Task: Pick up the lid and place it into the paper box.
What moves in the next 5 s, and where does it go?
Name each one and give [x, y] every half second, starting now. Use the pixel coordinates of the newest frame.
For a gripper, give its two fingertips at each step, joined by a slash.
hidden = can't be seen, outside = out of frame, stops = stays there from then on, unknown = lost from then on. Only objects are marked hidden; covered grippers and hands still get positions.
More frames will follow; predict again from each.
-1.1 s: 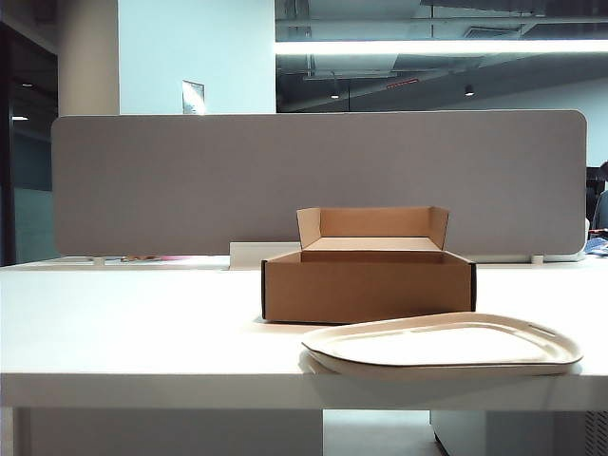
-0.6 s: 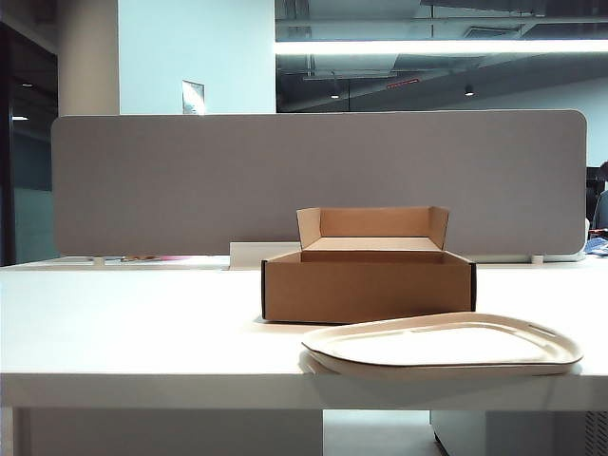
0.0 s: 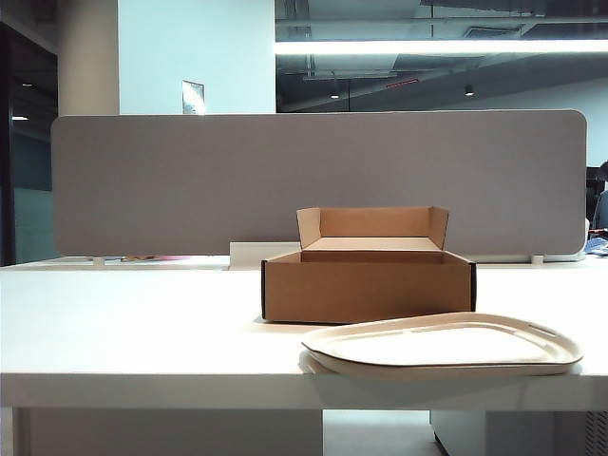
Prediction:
beige oval paper lid: [444, 346] [444, 346] [444, 346] [444, 346] [444, 346] [444, 346] [444, 346] [443, 346] [431, 347] [408, 343] [369, 321]
robot's right gripper: outside outside outside outside [567, 233]/[600, 250] [546, 269]/[592, 291] [518, 289]/[562, 303] [498, 325]/[540, 336] [513, 334]/[522, 336] [509, 334]/[512, 335] [458, 260]/[460, 261]

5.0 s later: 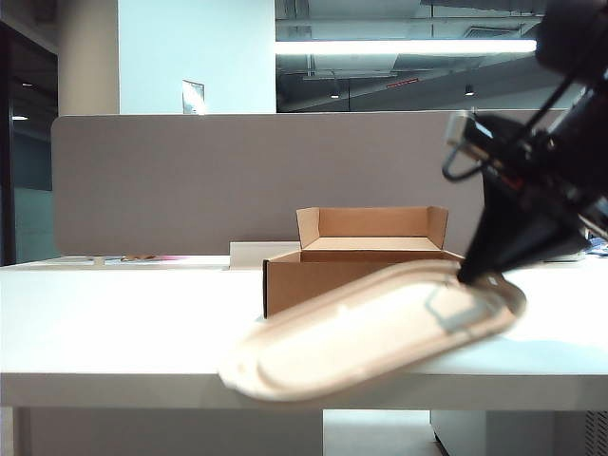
beige oval paper lid: [371, 333] [348, 191] [364, 177] [368, 225] [372, 273] [372, 281] stops
robot's right gripper: [463, 273]/[465, 274] [426, 137]/[429, 139] [439, 121]/[441, 121] [433, 186]/[435, 186] [419, 176]/[451, 176] [496, 103]/[496, 103] [585, 77]/[587, 77] outside outside outside outside

